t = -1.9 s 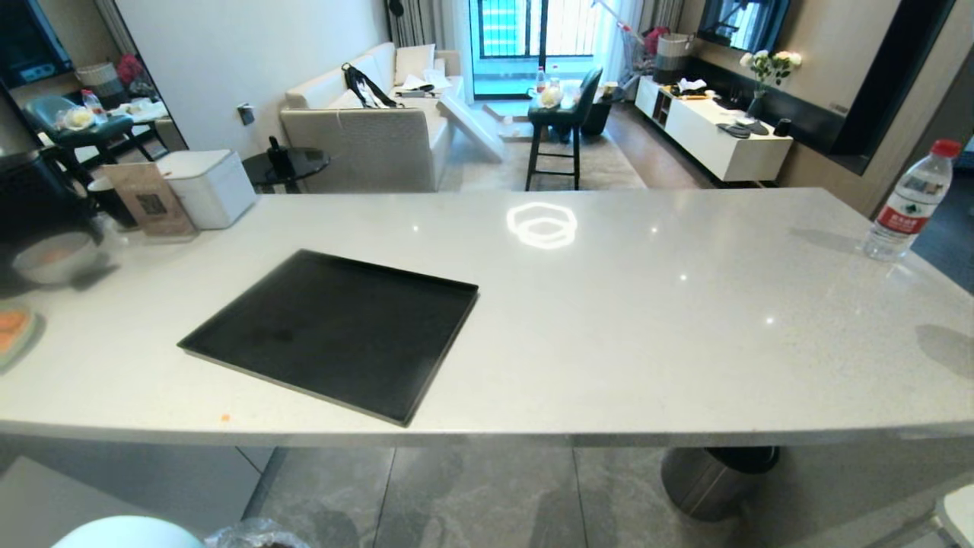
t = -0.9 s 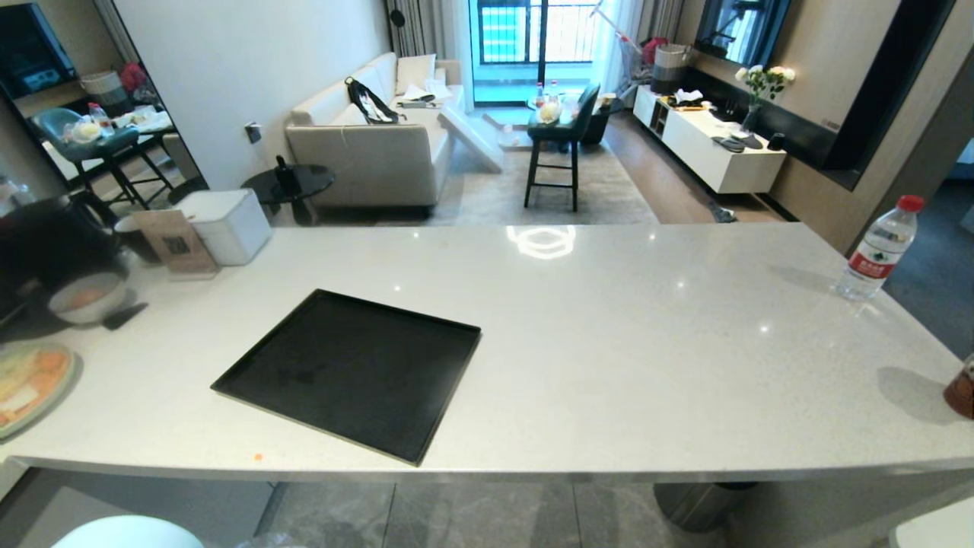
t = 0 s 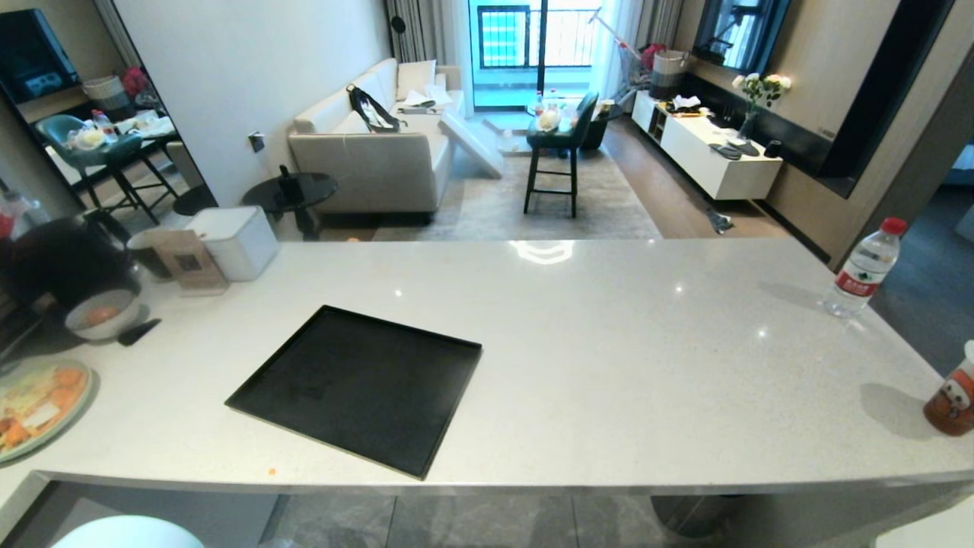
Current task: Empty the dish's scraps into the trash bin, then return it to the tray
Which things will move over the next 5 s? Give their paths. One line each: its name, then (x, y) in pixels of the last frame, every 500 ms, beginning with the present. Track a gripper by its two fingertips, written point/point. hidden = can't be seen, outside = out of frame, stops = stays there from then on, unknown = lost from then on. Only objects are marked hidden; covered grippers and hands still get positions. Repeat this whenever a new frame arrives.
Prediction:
light blue bowl: (128, 536) (128, 536) (128, 536) (134, 536) (108, 519) (154, 475) (273, 412) (347, 404) (384, 394) (397, 385) (389, 384)
robot's left gripper: outside outside outside outside outside (97, 452)/(102, 453) (242, 373)/(245, 375) (332, 375)/(334, 377) (368, 362)/(370, 363) (385, 362)/(387, 364) (378, 360)/(379, 361)

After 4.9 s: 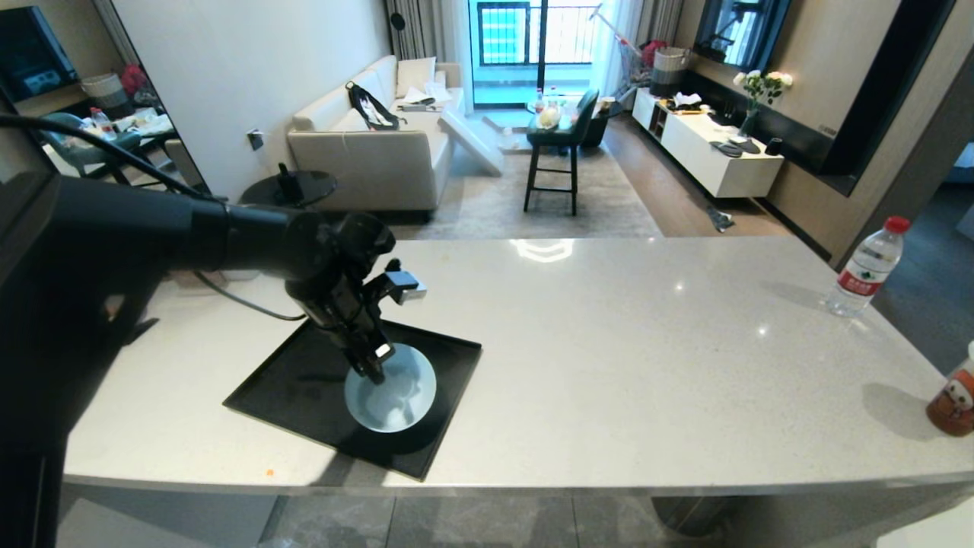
light blue bowl: (390, 388) (388, 374) (389, 360) (386, 352) (375, 356) (362, 366) (348, 376) stops
robot's left gripper: (376, 360)/(378, 362) (385, 349)/(386, 350) (373, 333)/(374, 334) (369, 335)/(371, 336) (341, 348)/(343, 348) (327, 363)/(329, 364) (318, 366)/(341, 371) (306, 357)/(345, 366) (298, 338)/(345, 350) (297, 345)/(329, 355) (268, 323)/(270, 323)

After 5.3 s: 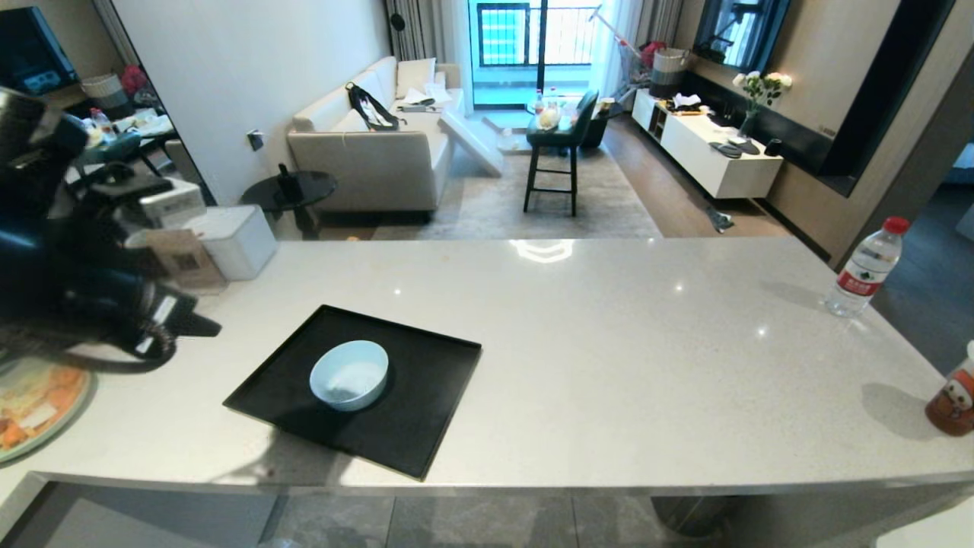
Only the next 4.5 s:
robot's left gripper: (218, 331)/(219, 331) (32, 497)/(34, 499) outside outside stops

